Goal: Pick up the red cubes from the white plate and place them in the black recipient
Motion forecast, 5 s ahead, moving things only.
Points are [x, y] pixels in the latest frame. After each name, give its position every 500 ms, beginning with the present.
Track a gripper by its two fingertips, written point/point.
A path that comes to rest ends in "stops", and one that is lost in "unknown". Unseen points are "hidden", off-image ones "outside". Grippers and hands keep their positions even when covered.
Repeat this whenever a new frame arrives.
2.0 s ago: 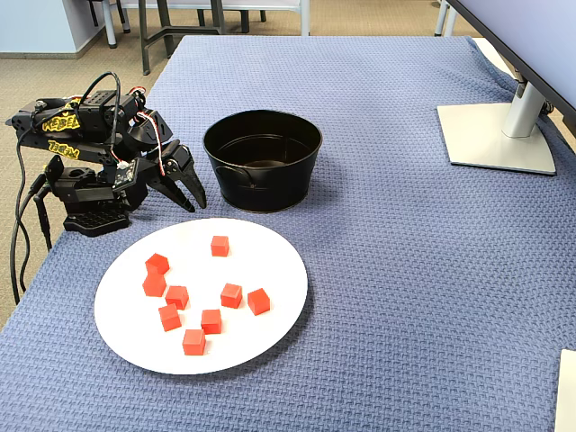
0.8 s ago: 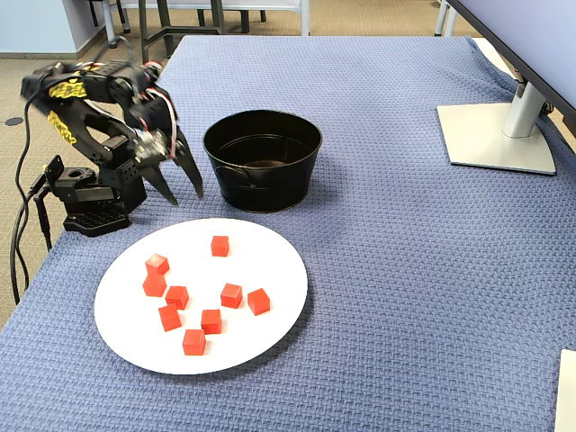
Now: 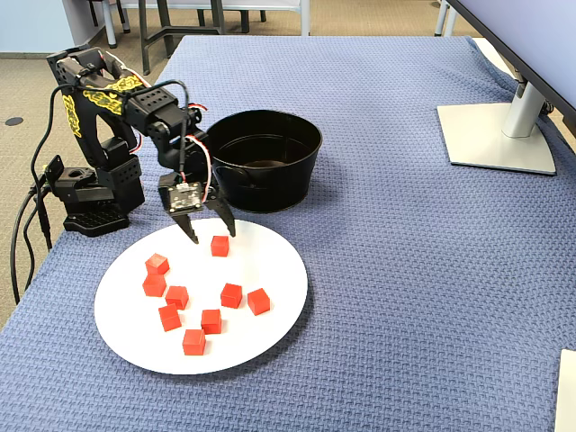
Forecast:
red cube: [220, 246] [220, 246] [217, 246] [224, 171] [236, 144] [250, 161] [256, 167] stops
red cube: [157, 265] [157, 265] [157, 265] [157, 265] [157, 265] [157, 265] [157, 265] [157, 265] [158, 265] [159, 265] [173, 227]
gripper: [201, 246]/[222, 242] [212, 253]/[225, 251] [212, 253]/[218, 253] [211, 207]/[214, 206] [244, 133]/[260, 126] [193, 206]/[221, 197] [162, 249]/[184, 252] [142, 243]/[158, 251] [147, 263]/[162, 271] [152, 269]/[160, 272] [161, 243]/[163, 244]

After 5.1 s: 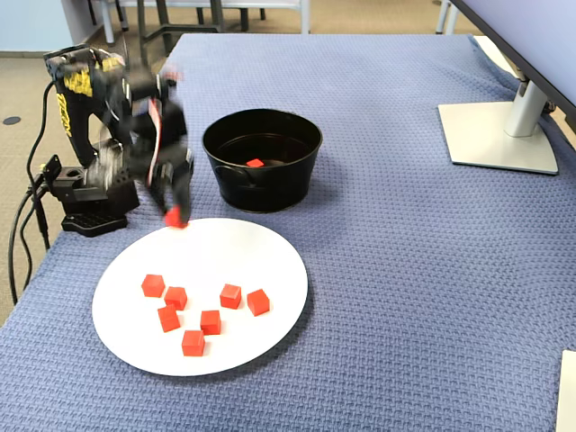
red cube: [176, 217] [244, 122] [254, 159] stops
red cube: [154, 285] [154, 285] [154, 285] [154, 285] [154, 285] [153, 285] [150, 285] [180, 218] [242, 160] [255, 166] [255, 166]
gripper: [170, 224]/[172, 224] [240, 127]/[242, 126] [214, 154]/[244, 141] [165, 261]/[200, 253] [149, 264]/[176, 263] [140, 276]/[162, 278] [144, 289]/[157, 290] [169, 236]/[171, 236] [246, 133]/[248, 132] [220, 192]/[251, 179] [171, 279]/[200, 279]

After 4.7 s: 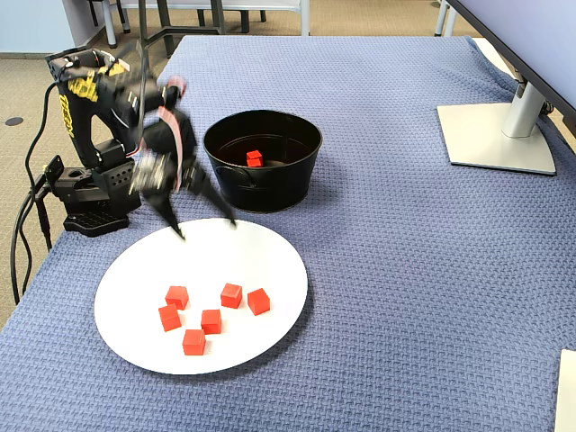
red cube: [176, 298] [176, 298] [176, 298] [182, 272] [195, 226] [230, 135] [235, 167] stops
gripper: [190, 242]/[225, 235] [172, 287]/[201, 289] [170, 298]/[194, 299] [170, 304]/[176, 304] [192, 228]/[195, 228] [229, 134]/[237, 129] [197, 207]/[228, 196] [161, 283]/[188, 280] [154, 307]/[181, 297] [152, 325]/[175, 318] [154, 330]/[167, 327]

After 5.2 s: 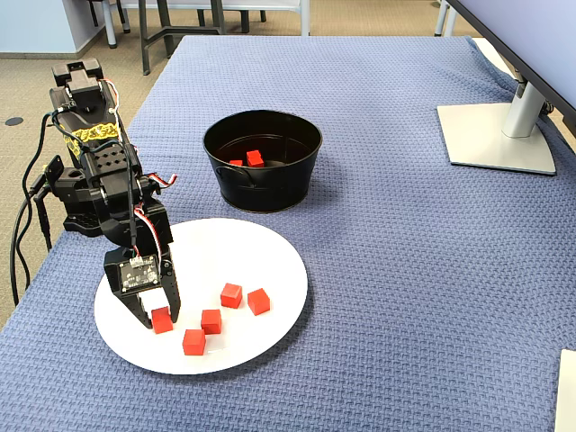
red cube: [162, 320] [177, 273] [225, 137] [252, 151] [268, 160] stops
red cube: [231, 296] [231, 296] [231, 296] [231, 296] [231, 296] [231, 296] [231, 296] [231, 296] [218, 266] [241, 171] [277, 151]
gripper: [155, 330]/[161, 329] [170, 291]/[173, 291] [224, 144]/[226, 142] [232, 152]/[255, 134] [194, 268]/[213, 264] [210, 276]/[227, 279] [217, 288]/[234, 290] [220, 295]/[233, 298] [218, 286]/[221, 286] [230, 156]/[232, 154] [244, 117]/[266, 98]

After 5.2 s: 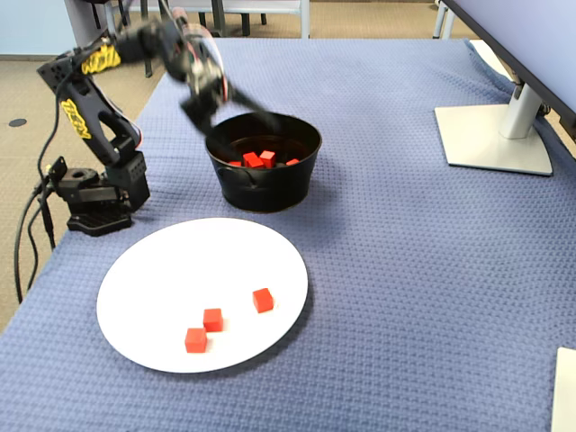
red cube: [262, 301] [262, 301] [262, 301] [262, 301] [259, 302] [247, 260] [252, 183] [276, 160] stops
gripper: [247, 155]/[272, 136] [247, 251]/[276, 230] [244, 302]/[271, 286] [248, 313]/[271, 302] [249, 319]/[264, 313] [254, 301]/[257, 299] [255, 162]/[257, 160] [253, 165]/[275, 146] [215, 271]/[239, 258] [207, 313]/[229, 300] [206, 333]/[228, 319]

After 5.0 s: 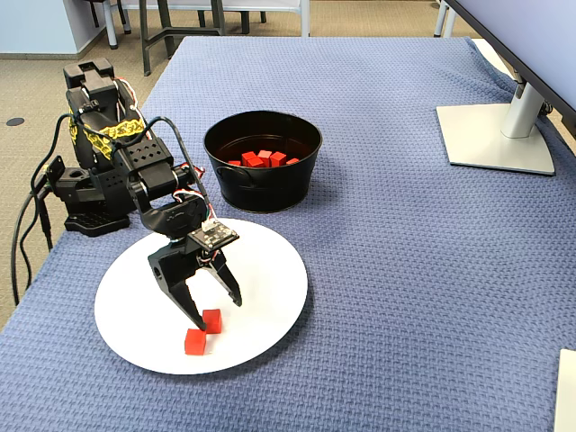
red cube: [211, 321] [211, 321] [211, 321] [211, 321] [227, 331] [230, 334] [228, 335] [225, 336] [220, 336] [223, 323] [227, 288]
red cube: [195, 342] [182, 344] [177, 341] stops
gripper: [206, 333]/[228, 319] [206, 343]/[228, 330] [204, 348]/[222, 336] [202, 342]/[219, 331] [205, 337]/[207, 336] [212, 339]/[236, 325] [216, 351]/[237, 338] [219, 354]/[227, 349] [217, 353]/[222, 350] [219, 349]/[222, 347] [234, 241]/[237, 239]

